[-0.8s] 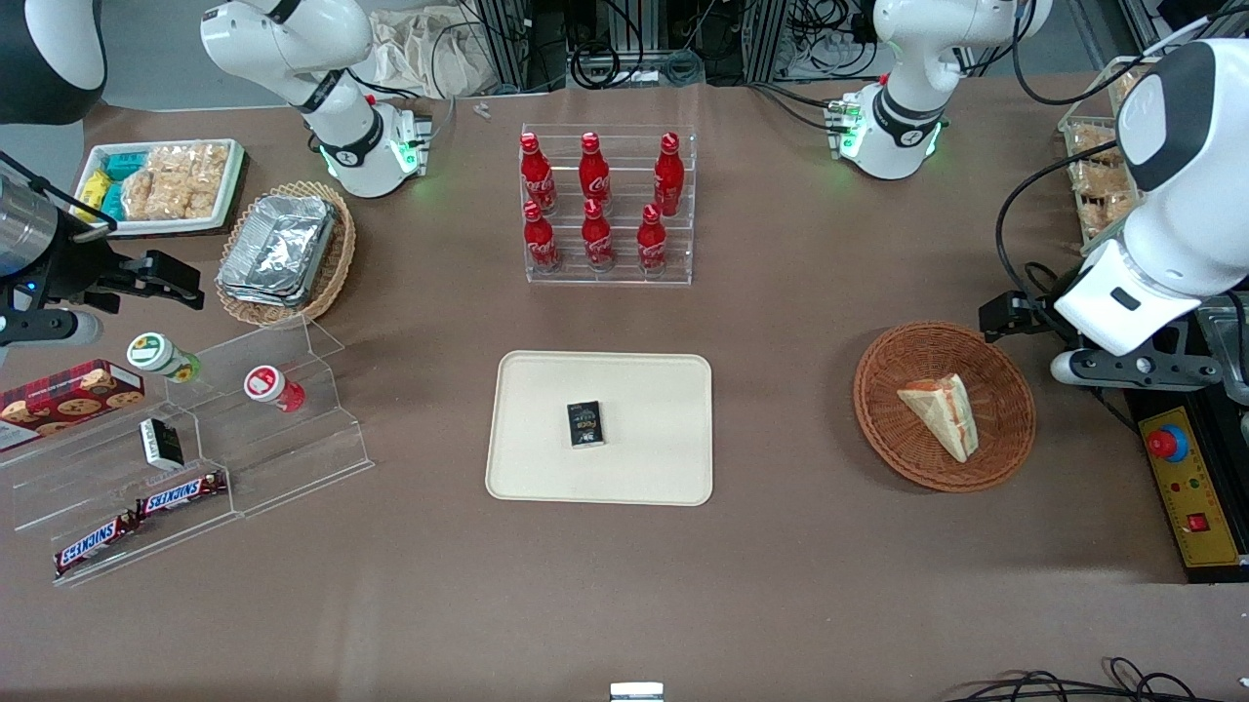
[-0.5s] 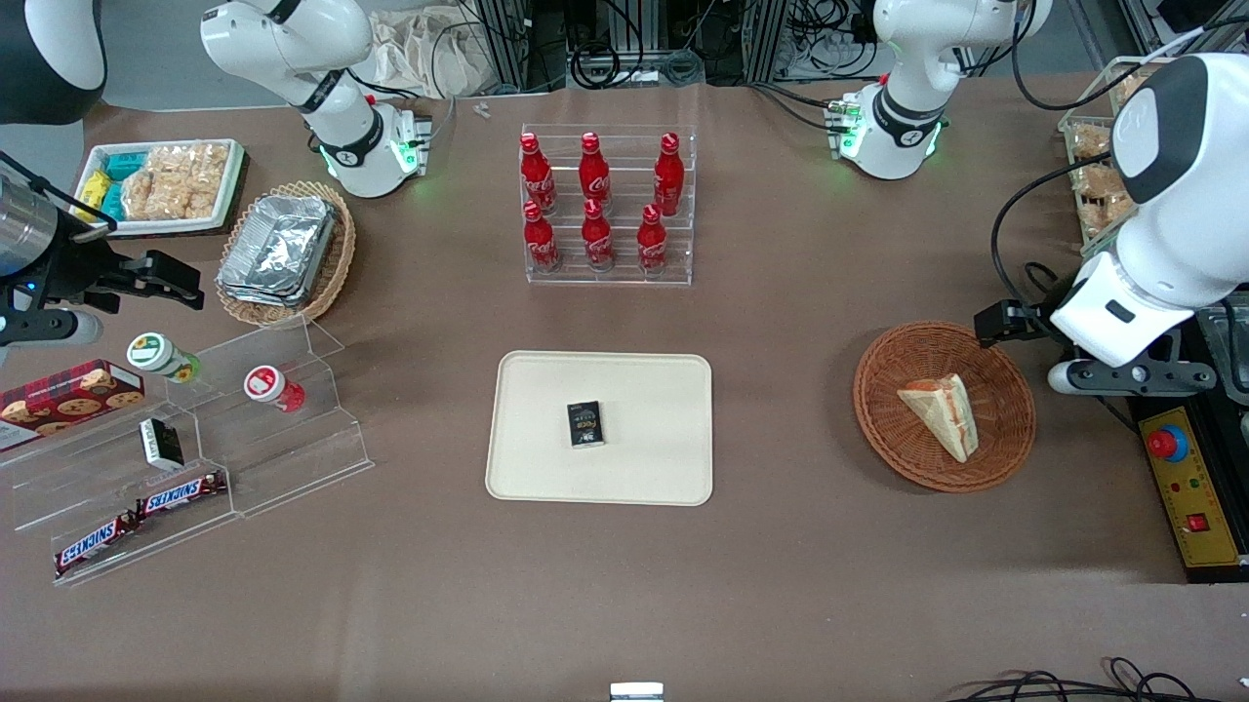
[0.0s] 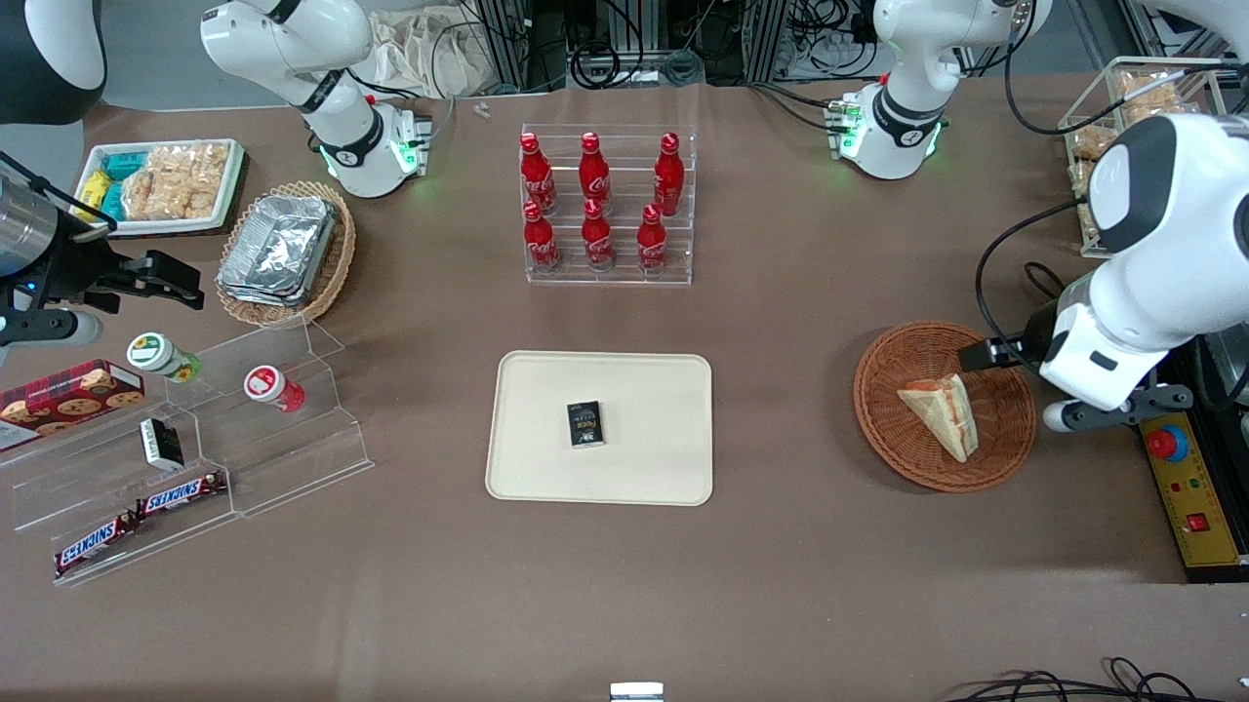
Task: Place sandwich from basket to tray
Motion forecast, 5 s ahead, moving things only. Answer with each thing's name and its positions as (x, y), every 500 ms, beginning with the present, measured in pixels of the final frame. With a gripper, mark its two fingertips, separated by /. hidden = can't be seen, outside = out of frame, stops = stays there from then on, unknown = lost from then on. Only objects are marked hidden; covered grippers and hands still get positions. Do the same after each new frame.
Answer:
wrapped triangular sandwich: (943, 413) (943, 413) (943, 413) (943, 413) (943, 413) (953, 421) (938, 425) (845, 411) hidden hidden hidden
gripper: (970, 380)/(1037, 365) (959, 409)/(1012, 378) (941, 433)/(986, 401) (932, 423)/(975, 391) (932, 417)/(961, 395) (941, 423)/(955, 411) (965, 421)/(974, 412) (836, 402)/(847, 396) (730, 408)/(741, 405) (689, 425)/(699, 422) (672, 433)/(690, 428)

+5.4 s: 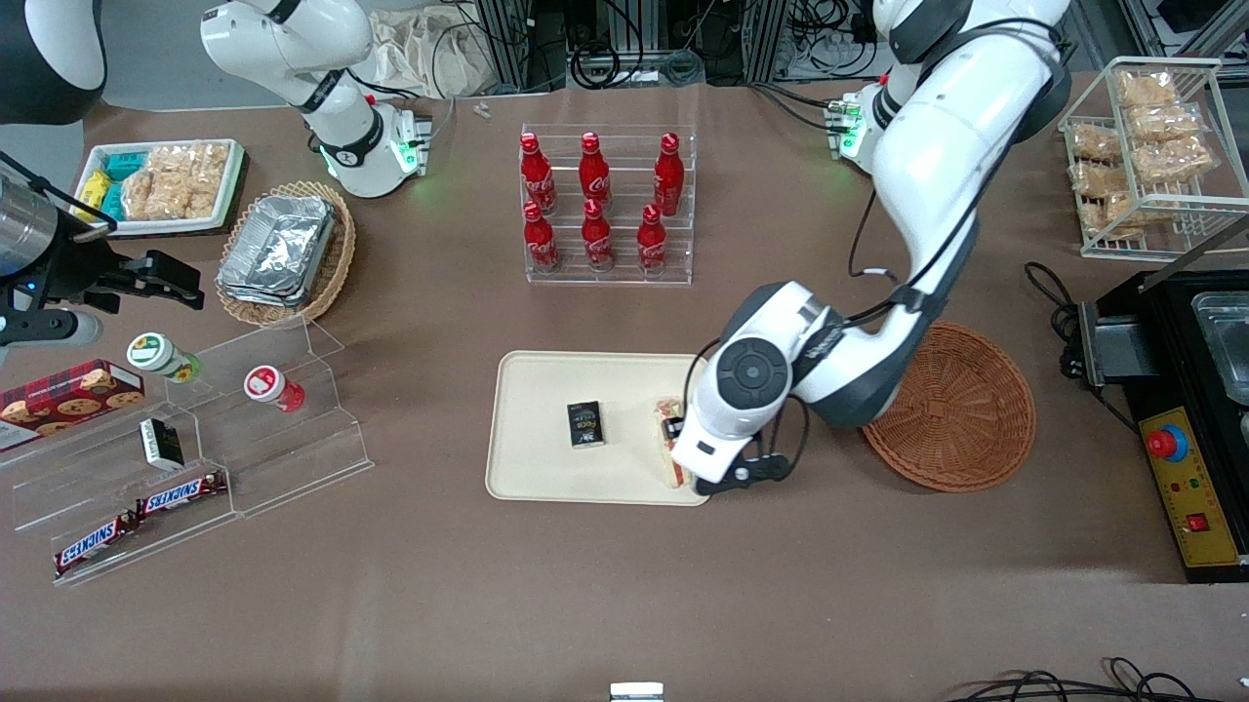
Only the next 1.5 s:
gripper: (686, 443)/(736, 429) (794, 429)/(859, 411) (878, 378)/(950, 369) (963, 331)/(1037, 327)

